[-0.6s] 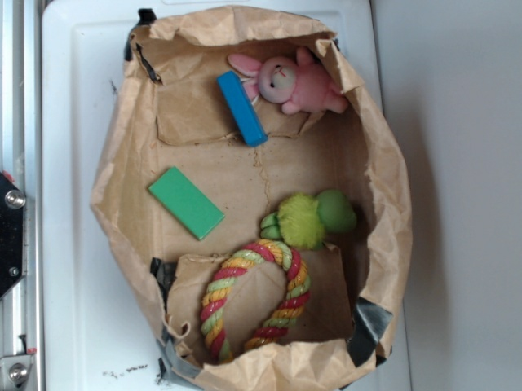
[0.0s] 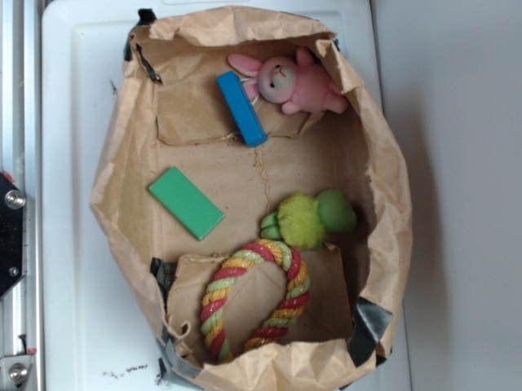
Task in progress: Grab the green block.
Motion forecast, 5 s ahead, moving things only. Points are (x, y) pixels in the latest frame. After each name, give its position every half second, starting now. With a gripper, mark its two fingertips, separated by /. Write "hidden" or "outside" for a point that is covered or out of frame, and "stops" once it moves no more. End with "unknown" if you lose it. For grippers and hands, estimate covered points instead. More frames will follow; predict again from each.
robot gripper: outside outside (241, 134)/(184, 195) (237, 142)/(181, 200) (231, 154)/(177, 209) (222, 163)/(170, 216) (212, 170)/(162, 223) (205, 175)/(156, 228) (210, 175)/(162, 228) stops

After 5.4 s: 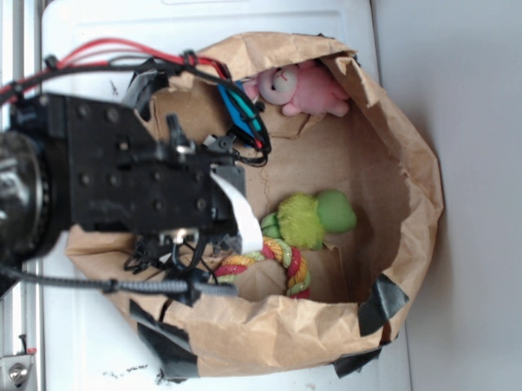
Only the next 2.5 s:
green block: hidden hidden (186, 203) hidden hidden (202, 178)
robot gripper: (210, 179)/(165, 226) (209, 184)/(168, 225) (204, 192)/(175, 218) (203, 186)/(178, 216) (210, 171)/(192, 210) (216, 156)/(207, 205)

